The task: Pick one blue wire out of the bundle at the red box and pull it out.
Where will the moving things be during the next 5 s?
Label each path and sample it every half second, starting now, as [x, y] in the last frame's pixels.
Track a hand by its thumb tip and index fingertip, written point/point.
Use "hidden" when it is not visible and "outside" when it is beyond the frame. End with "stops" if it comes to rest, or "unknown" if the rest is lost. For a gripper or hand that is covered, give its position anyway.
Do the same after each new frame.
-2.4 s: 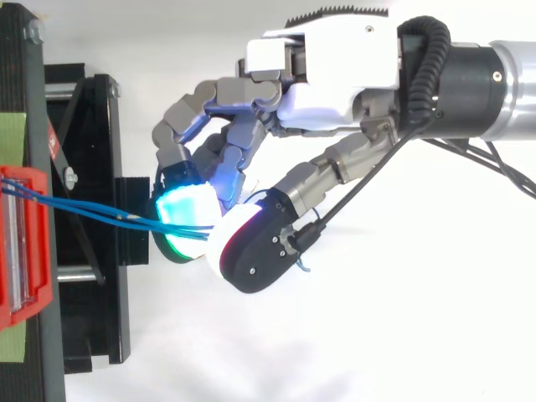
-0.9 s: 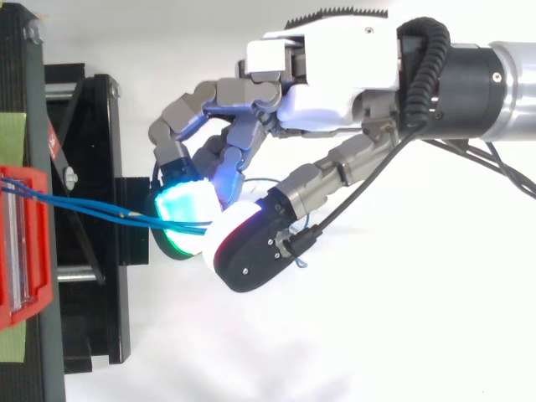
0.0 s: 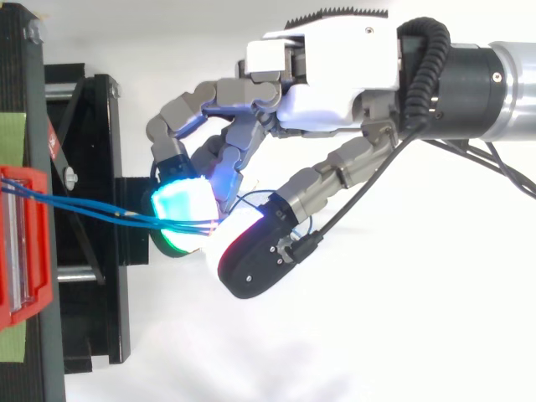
five-fingered robot hand: [223, 283]/[180, 250] [226, 283]/[177, 252] [224, 284]/[178, 253] [235, 289]/[187, 253] [235, 288]/[197, 252] [238, 290]/[199, 252] [229, 278]/[201, 255] [230, 283]/[202, 255] [228, 287]/[201, 256] [221, 283]/[195, 258] [213, 275]/[186, 260]

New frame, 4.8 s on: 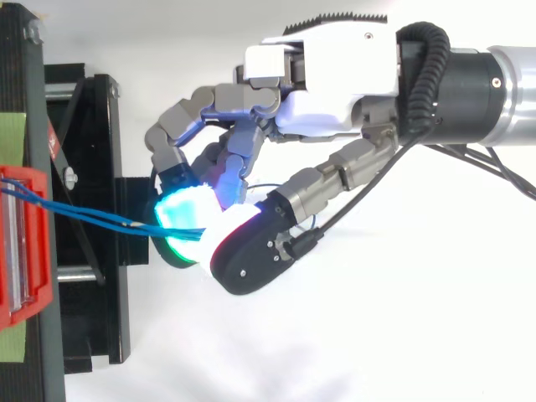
five-fingered robot hand: [217, 279]/[188, 260] [208, 269]/[183, 259] [199, 258]/[178, 257] [200, 256]/[173, 256] [230, 288]/[175, 263] [208, 273]/[173, 263] [214, 263]/[173, 259] [217, 284]/[177, 261] stops

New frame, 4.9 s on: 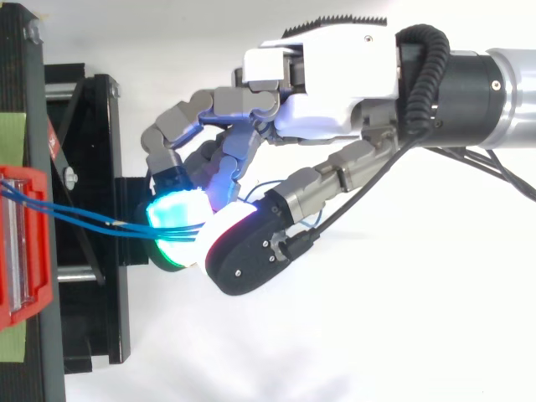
blue wire: [157, 238] [159, 230] [157, 250] stops
blue wire: [158, 230] [161, 224] [164, 220] stops
blue wire: [157, 234] [159, 227] [162, 222] stops
five-fingered robot hand: [212, 280]/[178, 264] [226, 296]/[182, 265] [235, 304]/[191, 265] [227, 289]/[190, 267] [218, 275]/[190, 268] [214, 264]/[191, 268] [210, 254]/[192, 267] [215, 266]/[193, 267] [223, 278]/[193, 267] [221, 268]/[193, 267] [216, 265]/[193, 267]

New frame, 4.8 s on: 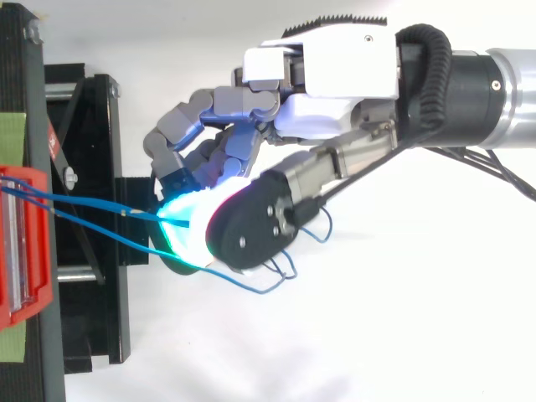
five-fingered robot hand: [214, 251]/[193, 267] [220, 285]/[193, 267] [213, 257]/[194, 267] [211, 243]/[195, 266] [211, 238]/[195, 266] [212, 234]/[196, 266] [220, 260]/[196, 266] [229, 285]/[197, 266] [229, 293]/[196, 265] [220, 287]/[191, 264] [210, 279]/[187, 260]

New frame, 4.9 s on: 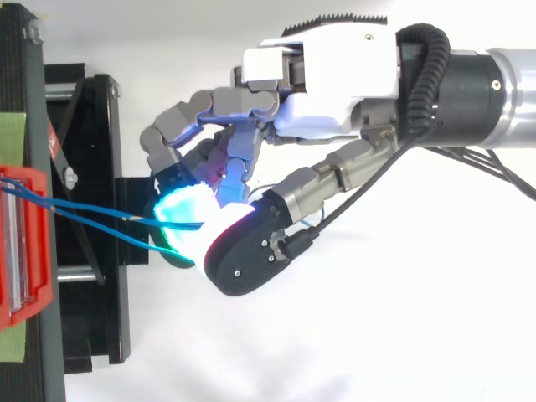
blue wire: [156, 249] [156, 249] [157, 251] [157, 251] [157, 250] [157, 250] [96, 229] [106, 234] stops
five-fingered robot hand: [211, 281]/[188, 260] [208, 275]/[187, 260] [230, 300]/[189, 263] [214, 271]/[189, 263] [221, 294]/[189, 263] [217, 267]/[189, 263] [209, 274]/[195, 264] [214, 281]/[193, 264] [216, 287]/[187, 265] [218, 291]/[180, 264] [212, 282]/[170, 259]

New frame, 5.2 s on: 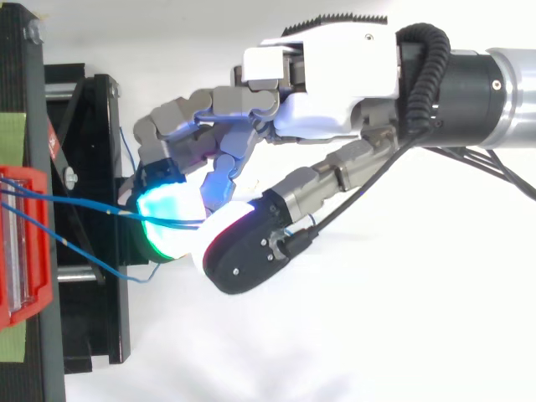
blue wire: [159, 219] [160, 218] [161, 217] [161, 218] [162, 219] [162, 218] [161, 211] [159, 204] [162, 202] [163, 201] [164, 205]
blue wire: [157, 222] [158, 220] [159, 219] [160, 220] [160, 221] [160, 220] [159, 213] [157, 206] [160, 204] [161, 203] [163, 208]
five-fingered robot hand: [210, 279]/[167, 256] [207, 274]/[174, 257] [223, 296]/[183, 261] [223, 293]/[186, 262] [223, 290]/[189, 263] [220, 284]/[189, 263] [207, 266]/[179, 259] [193, 248]/[169, 255] [200, 250]/[181, 253] [200, 248]/[189, 254] [210, 266]/[192, 259]

